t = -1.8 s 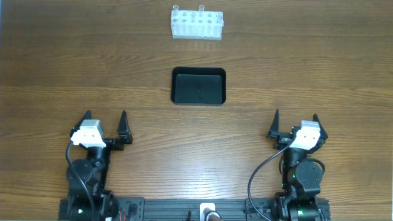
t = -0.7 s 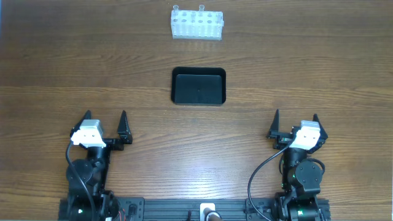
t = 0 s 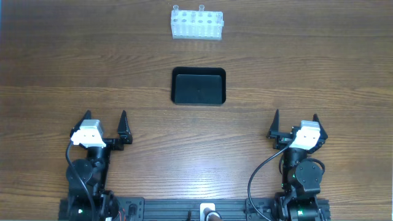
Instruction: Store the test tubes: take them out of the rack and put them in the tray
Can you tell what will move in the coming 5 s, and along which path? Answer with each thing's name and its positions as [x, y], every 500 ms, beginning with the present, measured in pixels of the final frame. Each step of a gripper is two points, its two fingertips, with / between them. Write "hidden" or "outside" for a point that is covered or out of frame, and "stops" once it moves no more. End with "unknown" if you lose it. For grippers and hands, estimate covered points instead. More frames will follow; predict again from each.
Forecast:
clear test tube: [176, 18] [176, 18] [176, 18] [176, 18] [176, 18] hidden hidden hidden hidden hidden [175, 52]
robot's left gripper: [91, 111]/[123, 111] [92, 88]/[126, 90] [127, 21]/[158, 24] outside/[181, 1] [161, 4]/[188, 8] [166, 4]/[184, 6] [171, 5]/[185, 7] [176, 6]/[181, 7] [177, 6]/[180, 6] outside [174, 35]/[178, 35]

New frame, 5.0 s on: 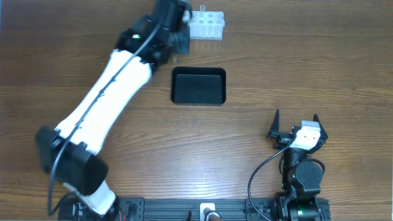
clear test tube: [175, 52] [181, 72] [181, 82] [180, 84] [179, 86] stops
robot's left gripper: [174, 35]/[178, 35] [181, 57]/[184, 57] [182, 65]/[185, 65] [181, 73]/[184, 73] [178, 66]/[190, 67] [181, 3]/[207, 1] [184, 15]/[205, 14] [186, 10]/[202, 9] [191, 10]/[198, 10] [194, 9]/[197, 9] outside

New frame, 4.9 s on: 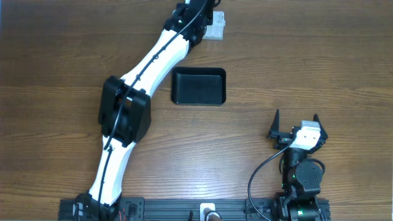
clear test tube: hidden [187, 35] [190, 68] [190, 85] [187, 87] [185, 88] stops
robot's left gripper: [194, 0]/[197, 0] outside [188, 66]/[191, 66] [189, 69]/[192, 69] [185, 71]/[192, 71] [177, 35]/[200, 35] outside/[157, 5] [90, 69]/[128, 75] [100, 101]/[134, 108] [103, 109]/[135, 115] [103, 109]/[135, 115]

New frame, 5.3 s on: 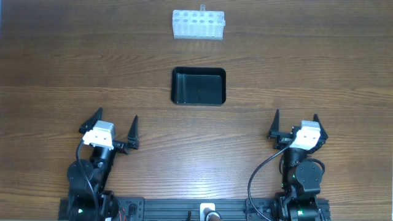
robot's right gripper: [279, 111]/[314, 115] [280, 110]/[314, 115] [267, 66]/[303, 65] [197, 42]/[227, 37] [180, 19]/[208, 19] [187, 7]/[214, 8] [190, 9]/[212, 9] [195, 9]/[206, 9] [197, 9]/[204, 9] [201, 8]/[205, 8] [202, 8]/[205, 8]

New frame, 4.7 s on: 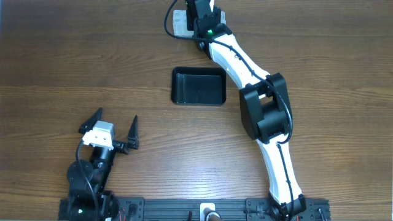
clear test tube: hidden hidden hidden [204, 72] [199, 87] stops
robot's right gripper: [201, 8]/[205, 8] [202, 8]/[205, 8] outside [202, 64]/[204, 64] [198, 72]/[201, 73] [192, 75]/[205, 75] [192, 21]/[218, 21] [211, 13]/[236, 13] [214, 17]/[234, 17] [219, 21]/[227, 20] [221, 19]/[224, 19]

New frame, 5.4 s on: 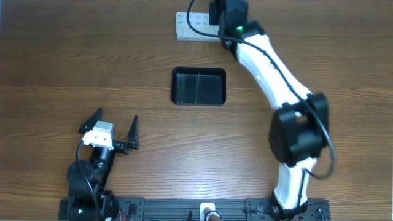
clear test tube: hidden hidden [214, 85] [214, 90] [217, 91] stops
robot's right gripper: outside [217, 34]/[220, 34] [213, 72]/[216, 72] [214, 78]/[217, 78] [204, 75]/[221, 76] [273, 0]/[314, 5] [292, 86]/[332, 91] [284, 108]/[319, 115] [282, 110]/[316, 116] stops

